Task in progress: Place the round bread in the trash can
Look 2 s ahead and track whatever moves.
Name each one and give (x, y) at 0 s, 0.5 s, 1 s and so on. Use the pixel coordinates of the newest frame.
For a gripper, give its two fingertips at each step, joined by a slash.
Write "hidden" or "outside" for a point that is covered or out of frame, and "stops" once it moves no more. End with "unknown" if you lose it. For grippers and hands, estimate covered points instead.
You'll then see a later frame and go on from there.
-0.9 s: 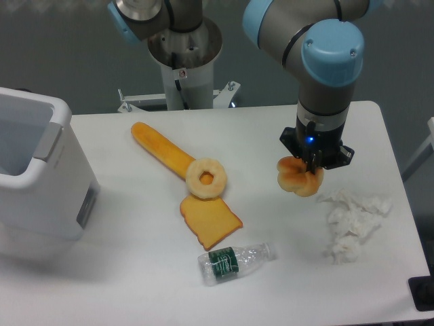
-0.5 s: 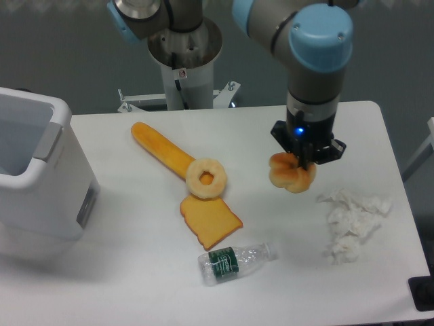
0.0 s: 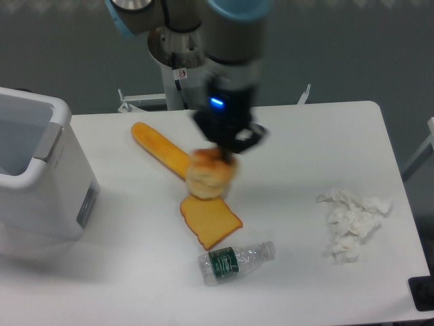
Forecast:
round knotted bread roll: (212, 169) (68, 124) hidden hidden hidden
gripper: (235, 163)/(235, 163) (84, 115)/(84, 115) (6, 116)/outside (31, 118)/(1, 88) (220, 147)/(183, 126)

